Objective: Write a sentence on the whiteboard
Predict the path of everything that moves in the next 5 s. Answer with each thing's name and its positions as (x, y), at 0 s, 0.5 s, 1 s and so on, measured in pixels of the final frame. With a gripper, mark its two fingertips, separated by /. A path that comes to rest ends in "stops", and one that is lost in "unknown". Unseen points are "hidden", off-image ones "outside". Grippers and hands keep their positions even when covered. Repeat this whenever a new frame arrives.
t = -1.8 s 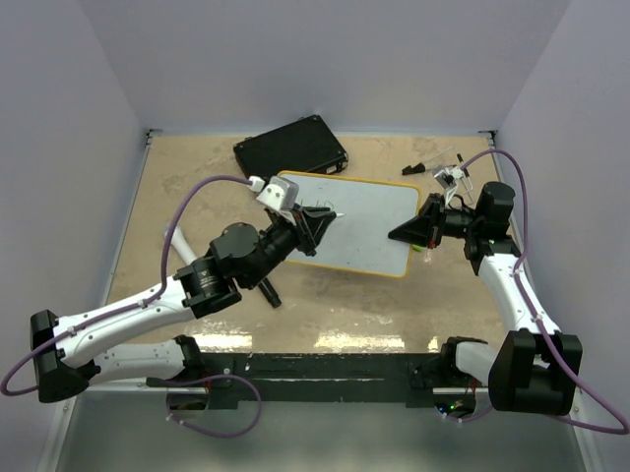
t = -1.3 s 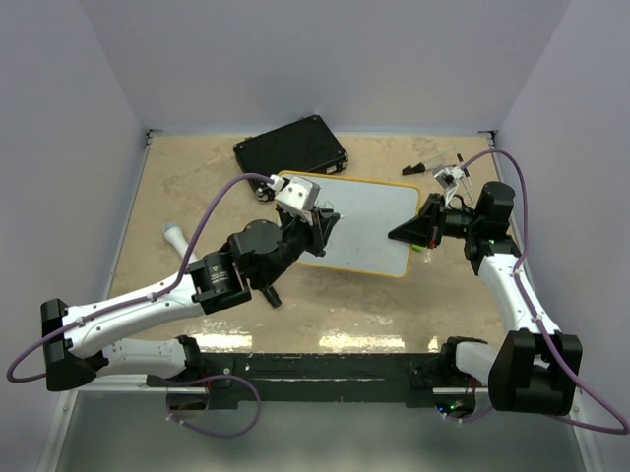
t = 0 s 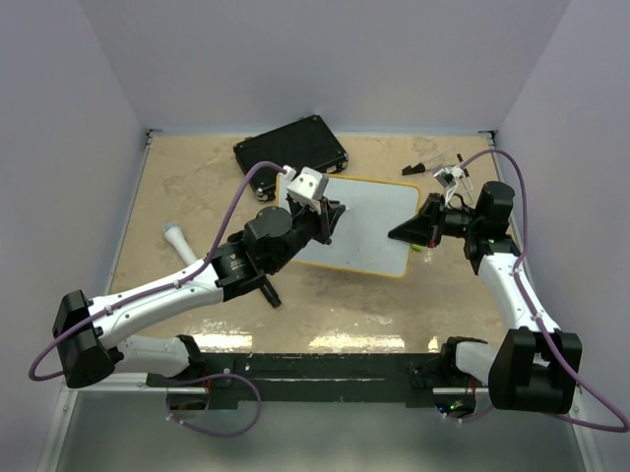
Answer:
white marker: (336, 208) (336, 208) (335, 215) (333, 218) (335, 209) (339, 207) (341, 211) (341, 217) (330, 213) (317, 209) (319, 209)
robot's left gripper: (340, 203)/(344, 205) (339, 202)/(343, 204) (338, 211)/(341, 212) (337, 215)/(340, 217) (339, 202)/(342, 203) (343, 201)/(346, 203) (346, 206)/(349, 208) (344, 215)/(347, 217) (337, 204)/(340, 206) (321, 206)/(324, 208) (325, 203)/(328, 204)

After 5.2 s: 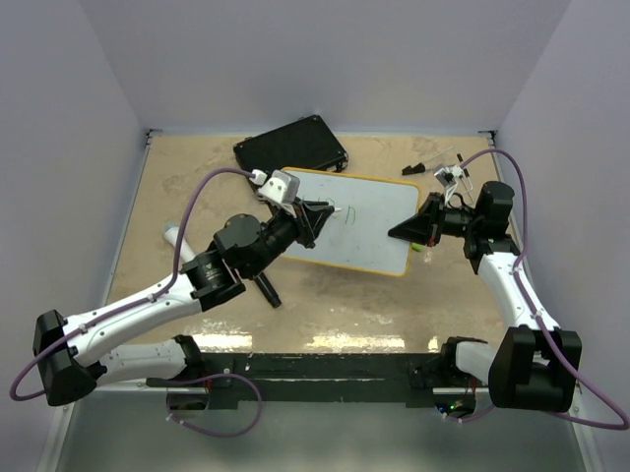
white marker: (323, 210) (338, 206) (346, 208) (348, 209) (351, 208) (352, 206) (346, 202) (343, 204) (348, 210) (352, 212) (348, 210)
robot's left gripper: (329, 204)/(332, 206) (345, 198)/(348, 200) (352, 205)/(355, 207) (353, 207)/(356, 208) (354, 206)/(357, 208) (356, 204)/(359, 205) (350, 197)/(353, 199) (346, 202)/(349, 204) (351, 209)/(353, 210) (357, 211)/(360, 213) (350, 202)/(352, 204)

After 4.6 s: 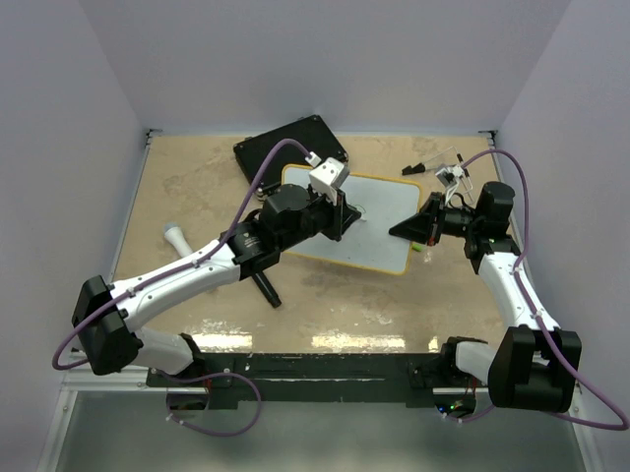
white marker: (352, 212) (346, 209) (344, 210) (345, 207) (348, 206) (351, 205) (340, 207) (333, 215) (338, 216) (336, 217) (342, 219)
robot's left gripper: (357, 211)/(359, 212) (349, 203)/(352, 205) (348, 209)/(351, 211) (348, 206)/(351, 208) (352, 206)/(355, 207) (357, 203)/(360, 204) (344, 201)/(347, 203) (339, 211)/(342, 213) (345, 213)/(347, 215) (342, 215)/(344, 217) (346, 220)/(348, 222)

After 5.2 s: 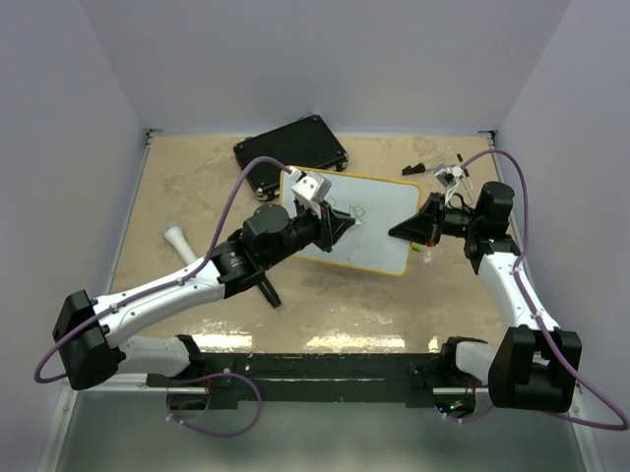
white marker: (345, 219) (351, 209) (354, 207) (354, 208) (353, 212) (354, 216) (357, 215) (360, 213) (363, 211) (367, 211) (368, 206)
robot's left gripper: (351, 217)/(354, 219) (357, 204)/(359, 206) (358, 204)/(361, 206) (357, 205)/(360, 206) (357, 210)/(360, 211) (358, 215)/(361, 217) (367, 201)/(369, 203) (366, 205)/(369, 207) (366, 210)/(368, 212) (370, 209)/(373, 211) (372, 203)/(375, 205)

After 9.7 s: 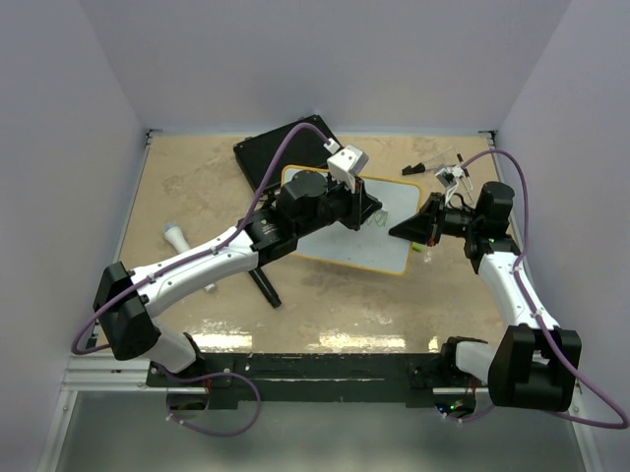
white marker: (374, 203) (373, 205) (373, 207) (373, 207) (371, 201) (295, 195) (270, 218) (265, 232) (266, 235) (265, 238) (265, 241)
robot's left gripper: (377, 201)/(380, 203) (377, 204)/(379, 206) (375, 209)/(378, 211) (380, 205)/(383, 207) (387, 203)/(389, 205) (294, 185)/(297, 187) (275, 213)/(278, 215) (271, 227)/(273, 228) (273, 230)/(275, 232) stops

